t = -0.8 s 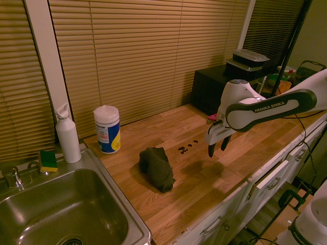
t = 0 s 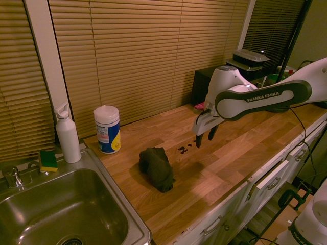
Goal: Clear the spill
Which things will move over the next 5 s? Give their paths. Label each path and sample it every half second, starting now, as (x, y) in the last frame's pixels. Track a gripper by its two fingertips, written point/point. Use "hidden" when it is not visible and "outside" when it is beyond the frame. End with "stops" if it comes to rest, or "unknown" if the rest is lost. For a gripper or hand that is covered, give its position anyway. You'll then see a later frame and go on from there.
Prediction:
dark green cloth: (157, 169) (157, 169) (157, 169) (157, 169) (157, 169) (159, 168) (161, 168) (170, 161) (180, 153) (190, 145) (204, 137)
robot gripper: (198, 148)/(210, 140) (176, 153)/(189, 146) (158, 156)/(173, 149) (147, 164)/(162, 156) (145, 172)/(160, 163) (148, 169)/(159, 163) (152, 166)/(157, 163) (162, 159)/(166, 157) (173, 151)/(176, 149) (184, 143)/(187, 141) (197, 134)/(200, 132)

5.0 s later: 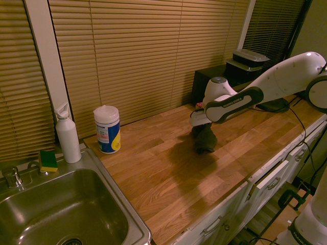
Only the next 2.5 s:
dark green cloth: (204, 137) (208, 136) (195, 144) (180, 155) (166, 165) (156, 171)
robot gripper: (197, 134)/(200, 132) (200, 133)/(204, 131) (188, 140)/(191, 138) (170, 152)/(174, 150) (153, 163)/(157, 161) (142, 171)/(146, 168)

